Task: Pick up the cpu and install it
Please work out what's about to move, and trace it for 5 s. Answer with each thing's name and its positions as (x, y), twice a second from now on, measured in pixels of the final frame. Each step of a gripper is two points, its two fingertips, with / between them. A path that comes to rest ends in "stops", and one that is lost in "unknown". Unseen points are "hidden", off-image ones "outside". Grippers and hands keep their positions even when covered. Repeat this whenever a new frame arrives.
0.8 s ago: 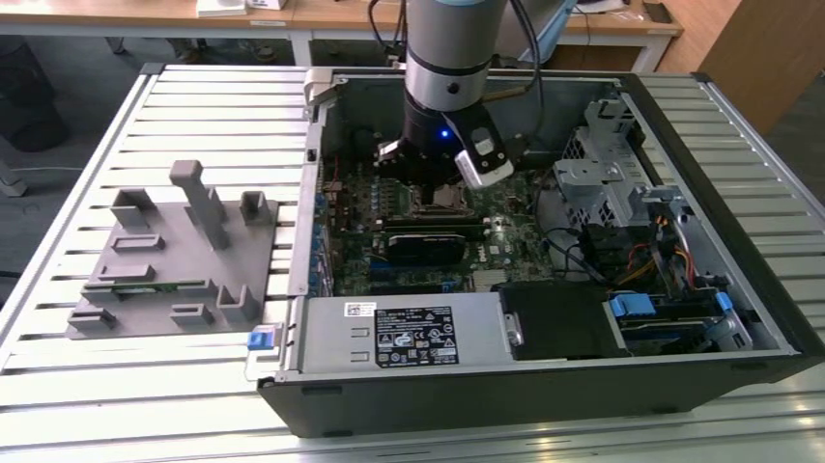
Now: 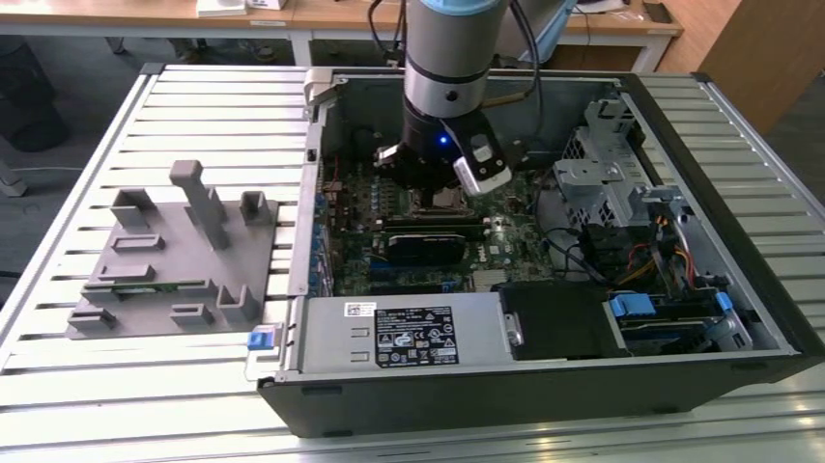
gripper: (425, 205)/(424, 205) (423, 208)/(423, 208) (421, 208)/(421, 208) (421, 210)/(420, 210) (418, 212)/(418, 212) (415, 214)/(415, 214) stops

